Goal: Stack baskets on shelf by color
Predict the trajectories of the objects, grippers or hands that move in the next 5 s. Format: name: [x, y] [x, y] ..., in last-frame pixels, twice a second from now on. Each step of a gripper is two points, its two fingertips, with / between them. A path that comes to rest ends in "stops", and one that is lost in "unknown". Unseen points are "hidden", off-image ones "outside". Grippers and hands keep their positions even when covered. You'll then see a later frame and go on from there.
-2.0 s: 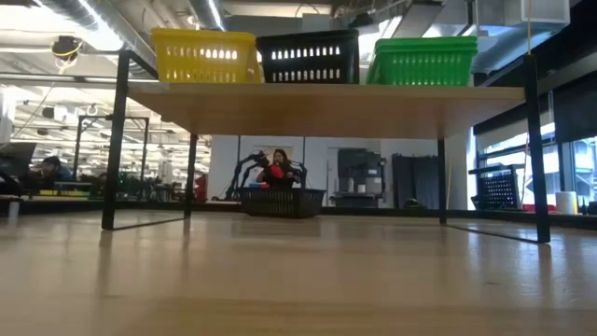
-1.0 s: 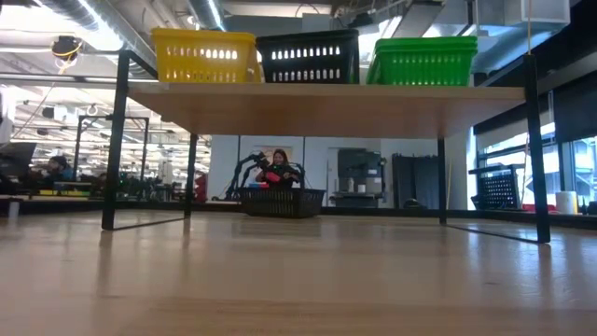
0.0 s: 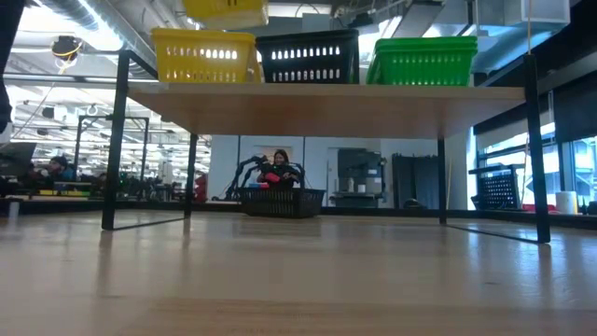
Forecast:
yellow plastic basket: [226, 4] [205, 26] [199, 43] [199, 43] [202, 54] stops
left gripper: outside [211, 28]/[216, 28] [209, 51]/[215, 51] [208, 51]/[214, 51] [205, 62]/[222, 62] [209, 51]/[229, 51] [215, 49]/[232, 49] [219, 51]/[231, 51] [221, 49]/[231, 49] stops

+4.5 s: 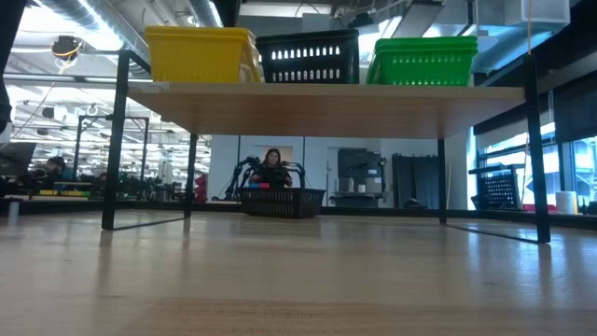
black plastic basket: [282, 203] [282, 203] [282, 203] [282, 203] [282, 203] [282, 203] [282, 203] [282, 203] [282, 203] [282, 203] [292, 195]
right gripper: outside outside outside outside [332, 19]/[343, 23] [318, 42]/[329, 46] [303, 103]/[313, 107] [298, 156]/[306, 162] [303, 188]/[310, 190] [305, 195]/[318, 198] [314, 198]/[321, 200]

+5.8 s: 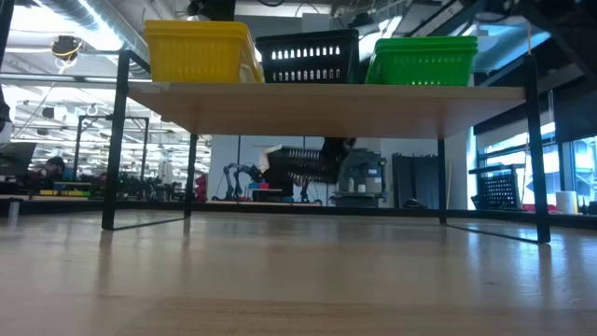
black plastic basket: [301, 165] [313, 77] [327, 39] [341, 14] [331, 15] [325, 20] [330, 21] [315, 43] [309, 52] stops
left gripper: [216, 53]/[231, 53] [218, 53]/[233, 53] [221, 49]/[236, 49] [224, 44]/[239, 44] [224, 41]/[239, 41] [222, 41]/[237, 41] [222, 41]/[237, 41] [221, 41]/[236, 41] [207, 22]/[222, 22] outside outside
right gripper: [324, 171]/[329, 173] [337, 80]/[342, 82] [349, 39]/[355, 41] [362, 11]/[367, 13] [357, 13]/[363, 14] [353, 16]/[358, 17] [349, 17]/[363, 17] [316, 17]/[353, 14] outside outside outside

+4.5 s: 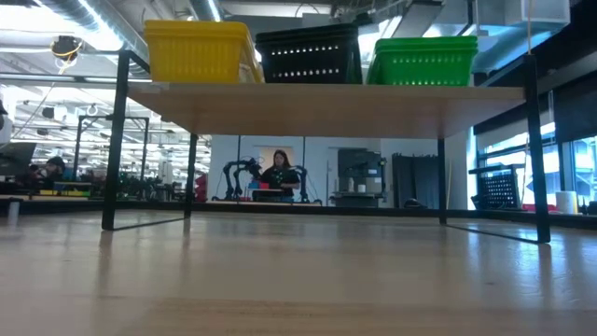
left gripper: outside outside outside outside outside [34, 13]/[43, 16] [78, 37]/[89, 39] [123, 60]/[135, 63] [148, 78]/[161, 80] [145, 85]/[158, 87] [145, 85]/[158, 87]
right gripper: outside outside outside outside outside [548, 11]/[554, 24] [514, 33]/[521, 44] [480, 56]/[488, 63] [458, 71]/[468, 76] stops

